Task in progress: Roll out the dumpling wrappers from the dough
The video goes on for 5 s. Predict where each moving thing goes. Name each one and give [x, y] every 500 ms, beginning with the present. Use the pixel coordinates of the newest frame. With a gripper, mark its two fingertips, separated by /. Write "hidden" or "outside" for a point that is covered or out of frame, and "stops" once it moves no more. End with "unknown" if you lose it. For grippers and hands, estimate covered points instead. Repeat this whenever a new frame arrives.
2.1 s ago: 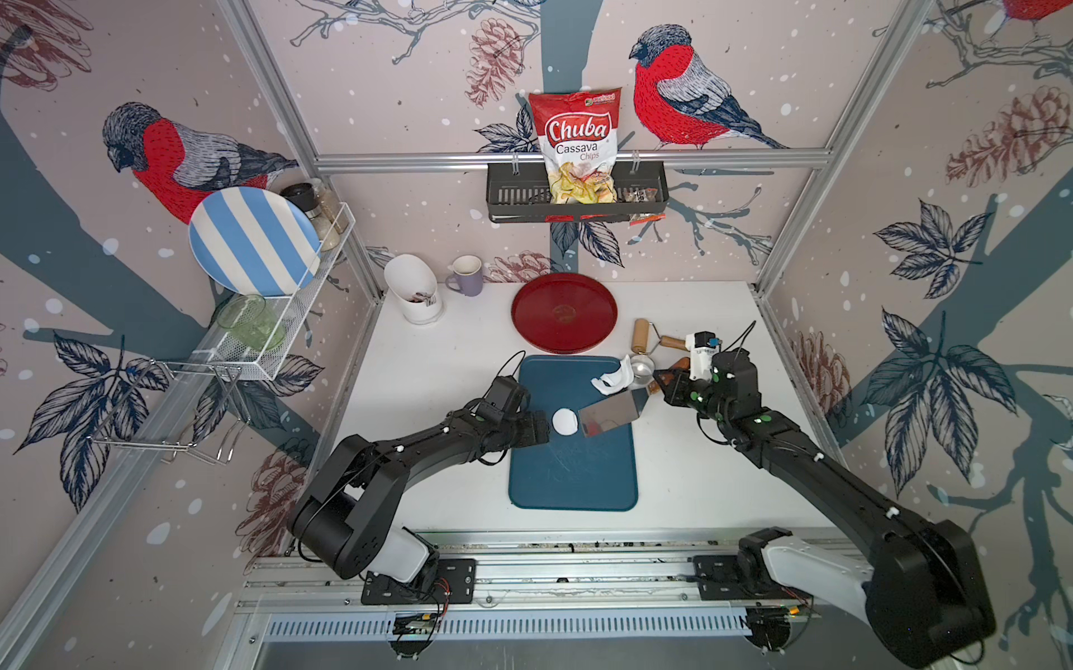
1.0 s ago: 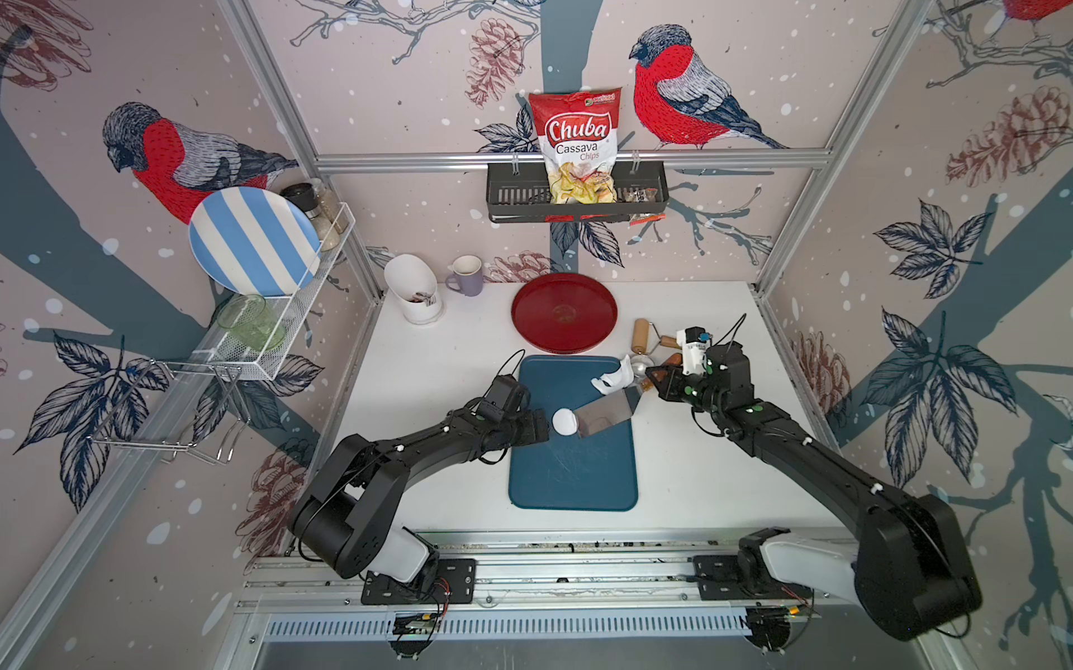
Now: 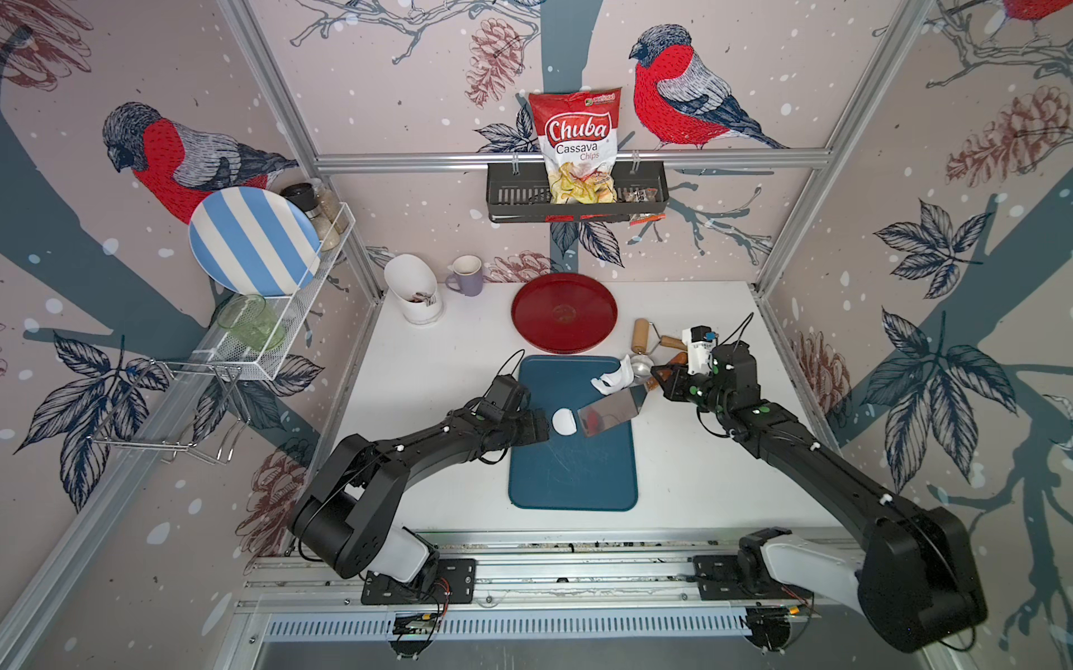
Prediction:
robot's right gripper: [653, 370]/[657, 370] [652, 377]/[656, 377] [650, 381]/[654, 381] [651, 379]/[655, 380] [657, 379]/[662, 380] [650, 384]/[654, 384] [648, 383]/[653, 383] [653, 380]/[658, 381] [664, 390]/[669, 391] [660, 390]/[664, 392] [654, 389]/[659, 391]

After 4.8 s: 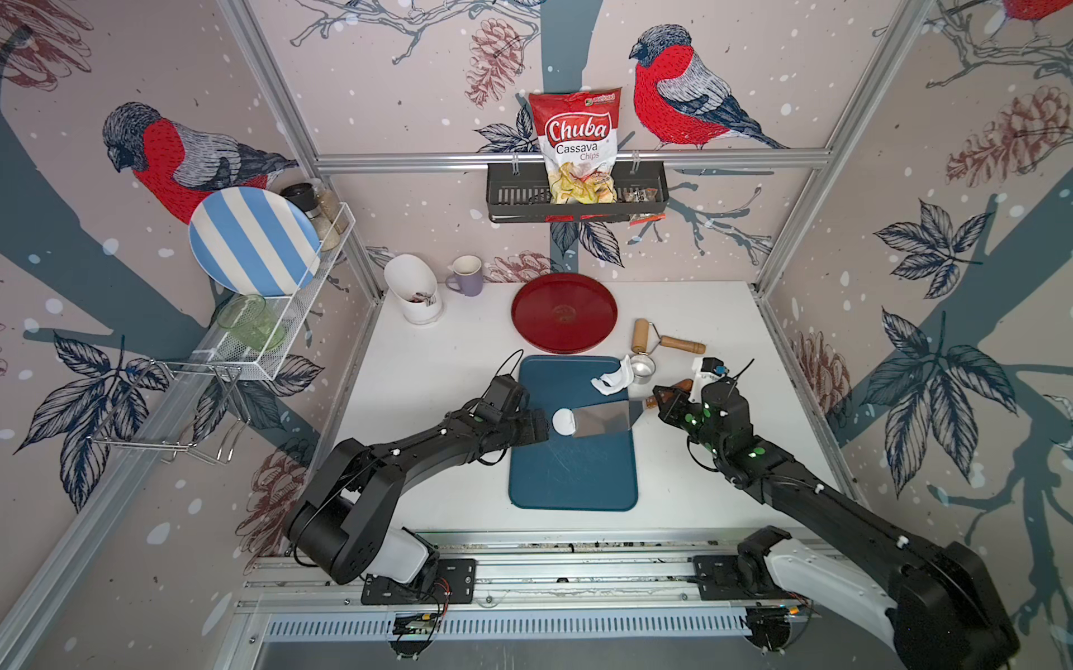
metal spatula with wooden handle: [625, 412] [625, 412] [626, 412] [627, 412] [625, 412] [624, 412] [624, 412] [622, 411] [622, 397] [626, 368] [626, 331]
round white dough wrapper: [563, 422] [563, 422] [563, 422] [563, 422] [563, 422] [563, 422] [563, 422] [562, 421] [565, 406] [571, 375] [573, 339]
robot's left gripper: [514, 433]/[549, 426] [514, 433]/[549, 426] [514, 433]/[549, 426] [514, 433]/[549, 426] [515, 432]/[549, 425] [514, 433]/[549, 426] [514, 433]/[548, 426] [514, 433]/[548, 426] [509, 429]/[543, 421] [484, 413]/[519, 400] [475, 415]/[511, 404]
robot's right gripper: [656, 389]/[660, 391] [654, 389]/[659, 391] [654, 387]/[658, 389] [659, 390]/[663, 393] [654, 392]/[658, 395] [651, 393]/[655, 396] [652, 393]/[655, 396] [652, 392]/[655, 395] [652, 388]/[656, 390] [666, 353]/[670, 355] [660, 310]/[664, 313]

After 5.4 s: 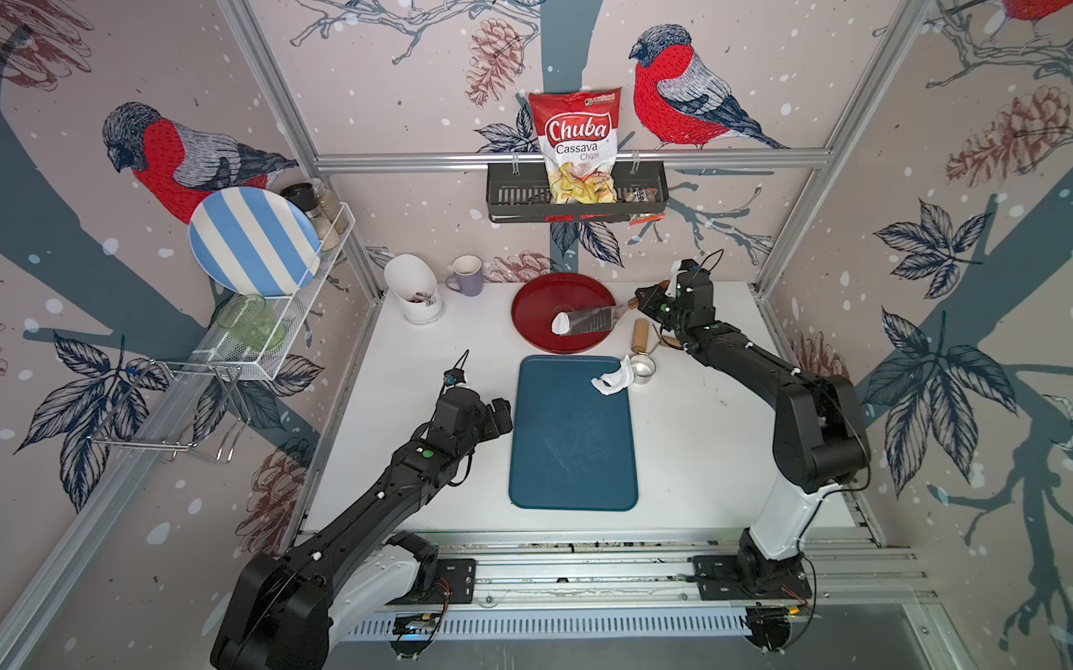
metal spatula with wooden handle: [607, 313] [596, 308] [589, 305] stops
round white dough wrapper: [560, 323] [555, 320] [553, 319] [555, 322] [557, 321] [563, 318] [572, 317] [577, 318] [585, 317] [592, 318] [595, 318]
robot's right gripper: [638, 291]/[641, 294] [614, 278]/[618, 281] [617, 283]/[621, 285] [613, 279]/[618, 281] [609, 273]/[614, 274] [595, 268]/[601, 268] [589, 265]/[595, 264] [585, 266]/[590, 264] stops

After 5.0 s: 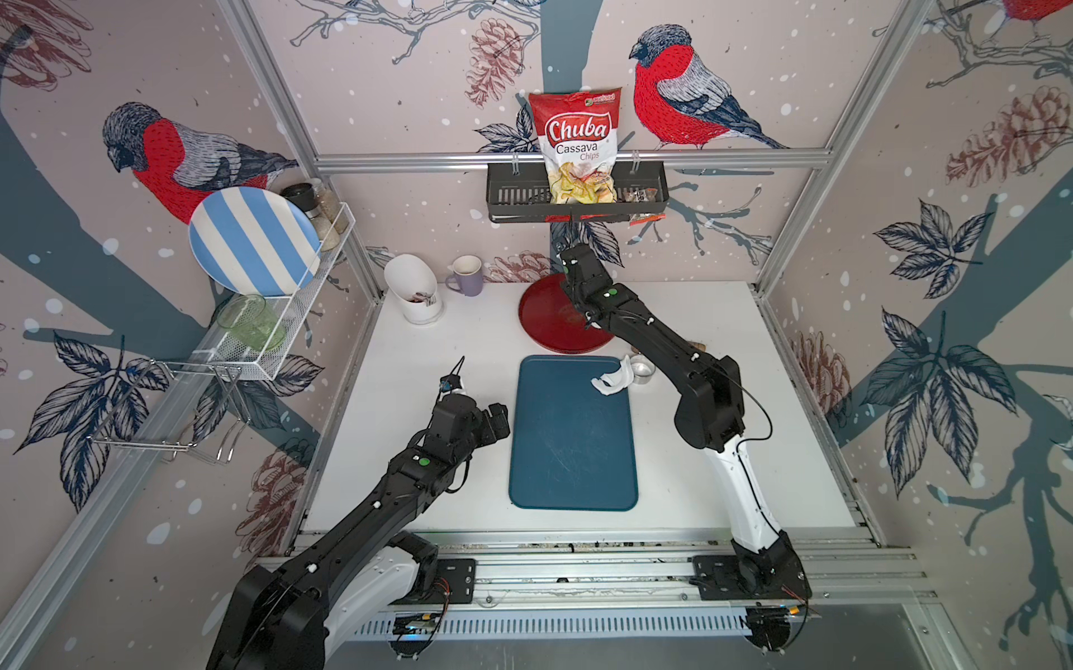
metal spatula with wooden handle: [592, 298] [587, 293] [569, 303] [563, 307] [563, 308] [563, 310] [569, 305] [589, 299] [603, 300] [603, 298] [600, 290]
round white dough wrapper: [595, 318] [592, 314] [584, 319] [582, 320] [582, 320] [582, 320] [584, 319] [582, 315] [571, 313] [561, 308] [557, 296]
robot's right gripper: [581, 270]/[586, 267] [570, 256]/[575, 253] [541, 271]/[545, 268] [539, 279]/[543, 275] [541, 284]/[545, 280] [544, 286]/[548, 281] [550, 283]/[553, 279] [573, 260]/[578, 257] [620, 268]/[626, 268] [621, 272]/[627, 271] [609, 282]/[614, 281]

